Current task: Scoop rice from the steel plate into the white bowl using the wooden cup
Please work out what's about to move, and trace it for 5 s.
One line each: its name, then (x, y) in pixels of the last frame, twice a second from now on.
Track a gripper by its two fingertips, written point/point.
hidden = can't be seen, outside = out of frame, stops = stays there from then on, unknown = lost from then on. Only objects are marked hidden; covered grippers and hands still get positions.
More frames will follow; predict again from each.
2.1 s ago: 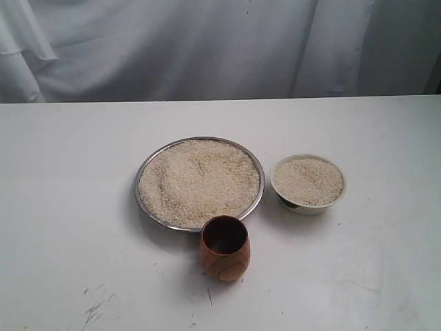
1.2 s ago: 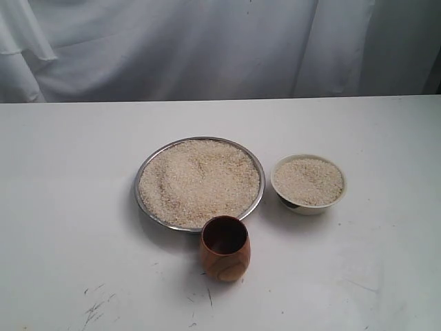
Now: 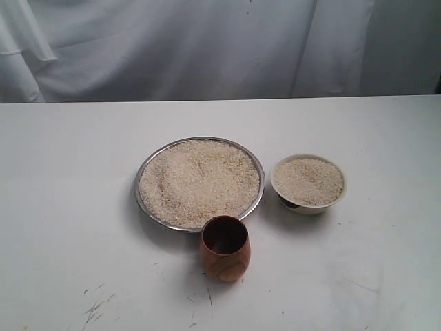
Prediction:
robot's right gripper: outside (391, 115)/(391, 115) (319, 204)/(319, 204) (307, 232)/(307, 232) (289, 271)/(300, 241) (282, 282)/(305, 227) (287, 256)/(316, 203) (292, 243)/(325, 194) (291, 241)/(325, 195) (290, 244)/(323, 197) (290, 244)/(323, 197)

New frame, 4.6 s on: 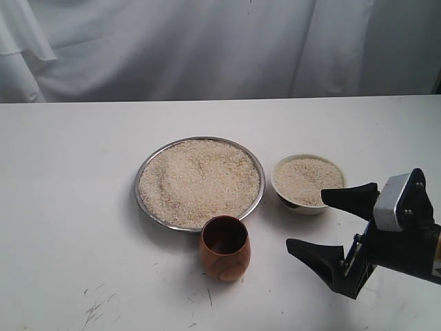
wooden cup: (225, 248) (225, 248) (225, 248) (225, 248) (225, 248) (225, 248) (225, 249) (228, 251) (236, 243) stops
robot's right gripper: (290, 244)/(323, 197) (290, 244)/(323, 197) (276, 260)/(305, 211) (272, 251)/(302, 205) (269, 245)/(299, 200) (251, 252)/(277, 201) (246, 222)/(274, 171) (229, 249)/(250, 192) (220, 252)/(241, 192) (223, 259)/(242, 199) (226, 262)/(246, 205)

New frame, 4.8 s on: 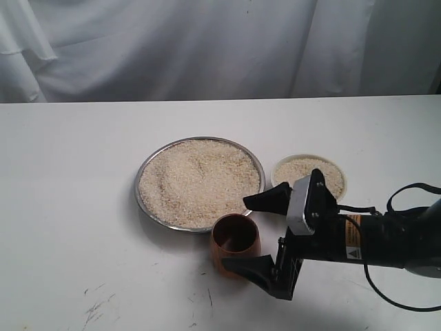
wooden cup: (236, 246) (235, 246) (235, 247) (235, 247) (234, 246) (236, 229) (239, 199) (240, 161) (234, 152) (224, 143) (224, 147)
robot's right gripper: (225, 262)/(246, 204) (225, 261)/(247, 206) (225, 262)/(248, 211) (217, 273)/(239, 219) (216, 264)/(241, 221) (218, 259)/(238, 225) (226, 223)/(249, 190) (222, 163)/(248, 135) (222, 150)/(246, 117) (209, 155)/(230, 121) (212, 154)/(234, 120)

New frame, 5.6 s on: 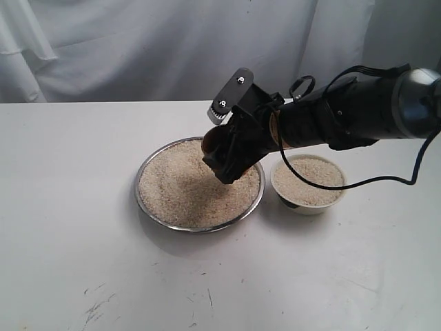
wooden cup: (224, 151) (232, 165) (232, 165) (232, 165) (232, 165) (232, 165) (232, 165) (232, 165) (232, 165) (226, 164) (216, 164)
robot's right gripper: (206, 160)/(230, 127) (210, 144)/(238, 111) (253, 76)/(253, 76) (250, 88)/(250, 88) (270, 94)/(270, 94) (276, 120)/(276, 120) (276, 134)/(276, 134) (278, 150)/(278, 150) (263, 151)/(263, 151) (256, 154)/(256, 154) (238, 155)/(238, 155)

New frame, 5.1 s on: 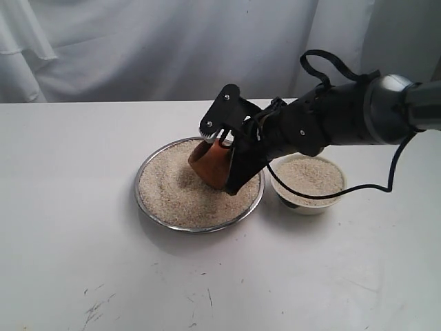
robot's right gripper: (235, 153)/(235, 153) (220, 143)/(220, 143) (209, 143)/(209, 143) (228, 126)/(228, 126) (235, 137)/(236, 137) (213, 166)/(250, 125) (201, 159)/(244, 124) (227, 142)/(265, 110) (227, 149)/(242, 116) (232, 170)/(244, 140) (218, 173)/(232, 135)

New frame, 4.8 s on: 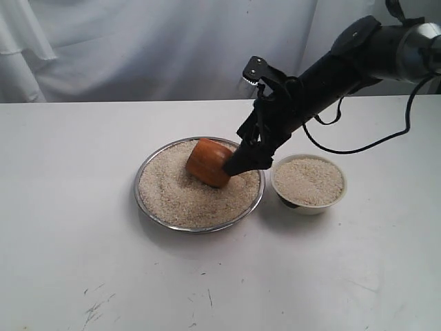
wooden cup: (211, 163) (211, 163) (211, 163) (211, 163) (211, 163) (212, 162) (217, 157) (220, 149) (225, 145) (232, 154) (244, 146)
robot's right gripper: (227, 172)/(240, 139) (210, 169)/(227, 128) (207, 183)/(227, 145) (203, 187)/(223, 148) (204, 190)/(225, 152) (202, 189)/(219, 157) (206, 186)/(220, 156) (206, 161)/(220, 129) (228, 169)/(226, 129) (235, 171)/(226, 129) (254, 156)/(240, 116)

